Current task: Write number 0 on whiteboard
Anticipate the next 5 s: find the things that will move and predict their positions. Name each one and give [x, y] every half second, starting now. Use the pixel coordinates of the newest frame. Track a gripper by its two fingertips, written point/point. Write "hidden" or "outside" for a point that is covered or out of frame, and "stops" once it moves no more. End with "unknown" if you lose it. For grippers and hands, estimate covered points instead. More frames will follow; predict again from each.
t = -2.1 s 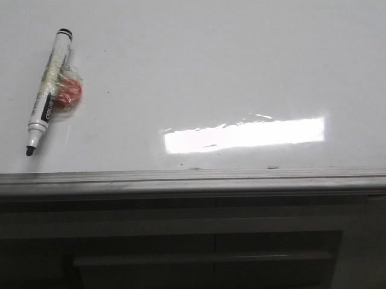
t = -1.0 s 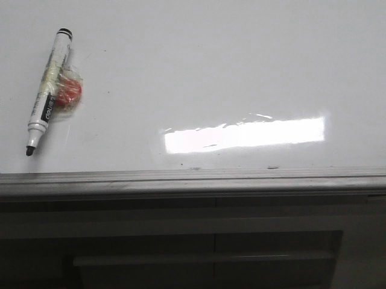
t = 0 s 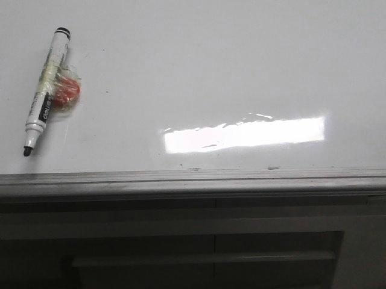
white marker with taped red magnet: [51, 89] [56, 89] [55, 89] [51, 76] [42, 44] [33, 13] hidden hidden hidden hidden hidden
left gripper: outside outside outside [53, 99]/[15, 101] [52, 67]/[26, 66] [52, 35]/[37, 32] [38, 27]/[34, 13] [24, 32]/[27, 8] [22, 33]/[28, 8] outside outside

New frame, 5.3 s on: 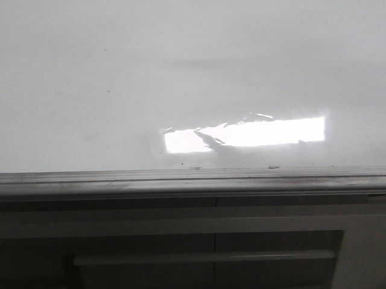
white marker with taped red magnet: hidden [256, 0] [247, 18] [239, 67] [242, 97] [291, 51] [293, 30] [262, 25] [232, 20] hidden [45, 0]
right gripper: outside outside [253, 12]/[261, 17] [245, 62]/[254, 64] [249, 92]/[258, 93] [297, 45]/[305, 47] [297, 23]/[306, 26] [266, 18]/[274, 21] [234, 13]/[243, 17] outside outside

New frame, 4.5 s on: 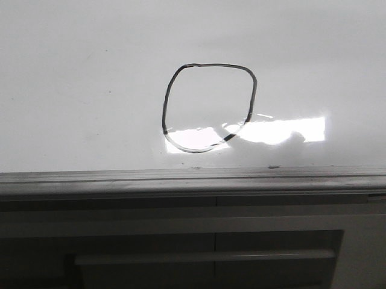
white marker with taped red magnet: hidden [45, 0] [49, 0] [51, 0] [51, 0] hidden hidden hidden [83, 22] [106, 45] [103, 40]
left gripper: outside outside outside outside [19, 0]/[13, 0] [23, 0]/[16, 0] outside outside [98, 63]/[78, 70] [118, 82]/[101, 90] [118, 75]/[102, 83]

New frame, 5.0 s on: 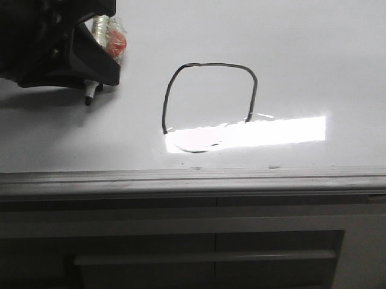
white marker with taped red magnet: [103, 40] [105, 56] [107, 57] [107, 57] [107, 57] [107, 57] [107, 57] [107, 57] [107, 57] [105, 58] [104, 58]
left gripper: [118, 75]/[102, 83] [127, 66]/[107, 77] [119, 37]/[55, 66] outside outside outside outside outside outside outside outside

